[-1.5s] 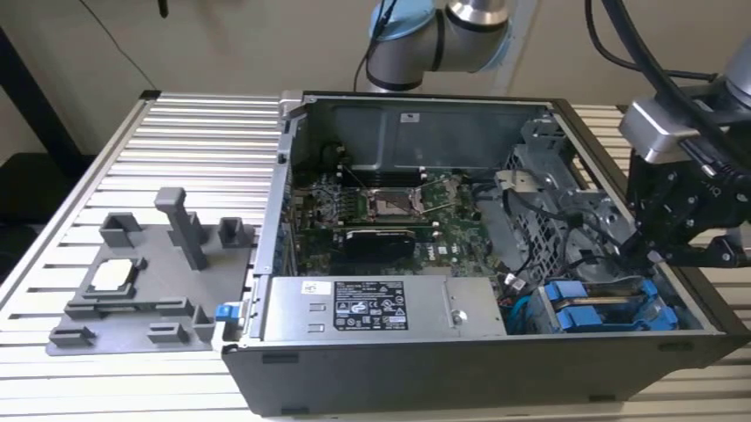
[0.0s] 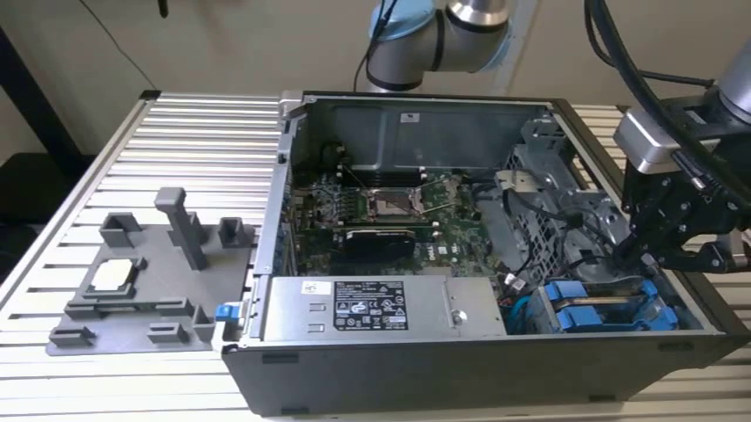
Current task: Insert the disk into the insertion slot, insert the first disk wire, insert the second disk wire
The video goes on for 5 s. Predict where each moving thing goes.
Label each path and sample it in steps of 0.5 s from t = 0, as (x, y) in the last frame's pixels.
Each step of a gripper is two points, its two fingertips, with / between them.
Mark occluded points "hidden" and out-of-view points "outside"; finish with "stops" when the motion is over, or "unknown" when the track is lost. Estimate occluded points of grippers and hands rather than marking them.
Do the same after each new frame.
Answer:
gripper: (622, 259)/(627, 267) (623, 262)/(628, 270) (622, 265)/(627, 273) (623, 268)/(628, 275) (623, 270)/(628, 278) (623, 271)/(627, 279) stops

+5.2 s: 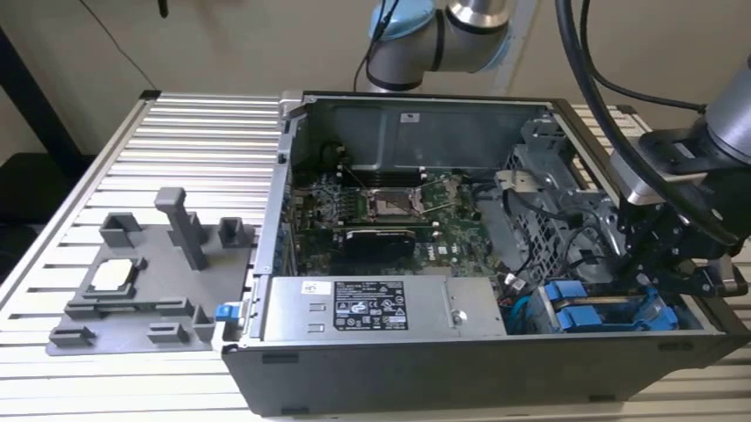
gripper: (619, 276)/(623, 284) (617, 278)/(622, 286) (617, 279)/(621, 287) (616, 277)/(622, 287) (617, 274)/(625, 288) (619, 271)/(628, 285) (623, 266)/(632, 281) (628, 261)/(637, 276) (633, 255)/(642, 270) (638, 249)/(648, 264) (645, 242)/(655, 257)

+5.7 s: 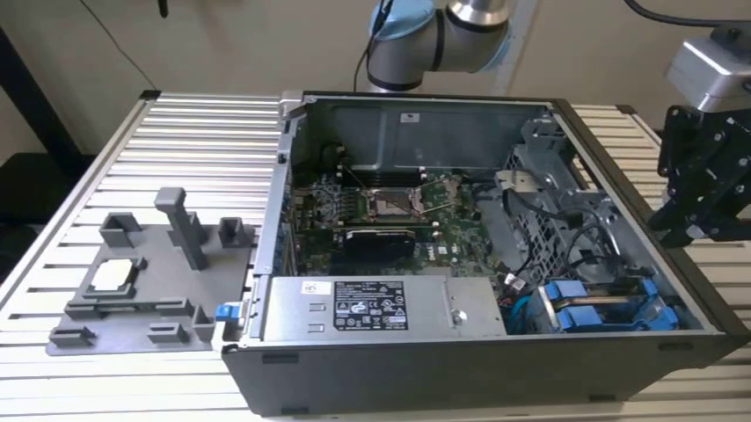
gripper: (656, 230)/(666, 245) (658, 228)/(668, 243) (657, 227)/(668, 242) (652, 220)/(662, 235) (644, 211)/(654, 225) (638, 203)/(648, 217) (634, 202)/(643, 216) (625, 202)/(635, 216) (614, 203)/(623, 216) (604, 204)/(613, 217) (595, 205)/(604, 219)

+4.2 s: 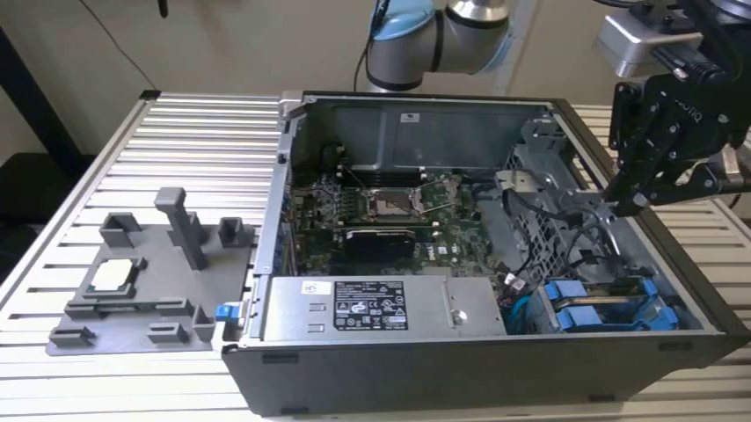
gripper: (610, 203)/(619, 217) (601, 204)/(610, 218) (591, 206)/(600, 219) (584, 209)/(593, 221) (575, 210)/(583, 223) (568, 212)/(577, 225) (565, 215)/(573, 228) stops

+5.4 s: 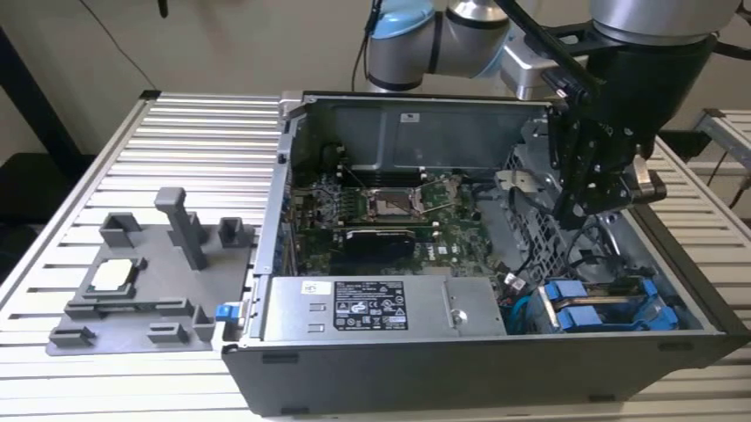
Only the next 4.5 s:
thick black disk cable: (541, 207) (542, 208) (542, 208) (543, 209) (547, 211) (554, 216) (559, 220) (562, 223) stops
gripper: (563, 222)/(567, 228) (563, 222)/(567, 228) (563, 223)/(566, 228) (565, 225)/(568, 230) (571, 232)/(575, 237) (579, 241)/(583, 246) (588, 249)/(592, 254) (595, 255)/(599, 261) (599, 259)/(603, 264) (604, 262)/(608, 268)

